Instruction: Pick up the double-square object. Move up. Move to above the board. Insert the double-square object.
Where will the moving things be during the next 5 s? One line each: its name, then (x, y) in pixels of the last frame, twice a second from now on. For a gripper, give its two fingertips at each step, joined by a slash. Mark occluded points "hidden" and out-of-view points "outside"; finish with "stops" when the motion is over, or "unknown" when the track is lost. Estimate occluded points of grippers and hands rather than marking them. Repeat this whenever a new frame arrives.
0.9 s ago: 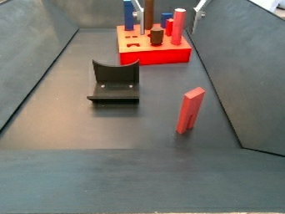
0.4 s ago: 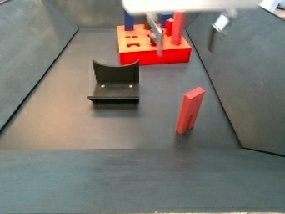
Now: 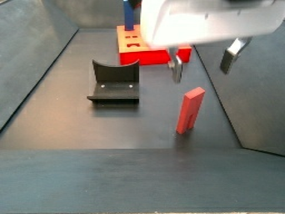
red double-square block: (191, 110) (191, 110) (193, 109) (195, 108) (195, 107) (199, 93) (216, 72) (232, 51) (249, 25) (225, 7) (196, 1)
gripper: (179, 80)/(220, 72) (178, 98)/(216, 88) (184, 105)/(207, 98) (188, 101)/(204, 96) (189, 101)/(204, 95) (192, 85)/(209, 80) (203, 71)/(220, 67) (225, 43)/(244, 41) (247, 2)/(268, 1) outside outside

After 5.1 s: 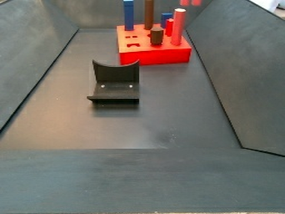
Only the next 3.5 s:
red double-square block: (191, 1) hidden hidden hidden hidden (125, 5) (127, 12) (130, 21)
gripper: outside outside outside outside outside outside (120, 3)/(132, 3) (125, 13)/(136, 12)

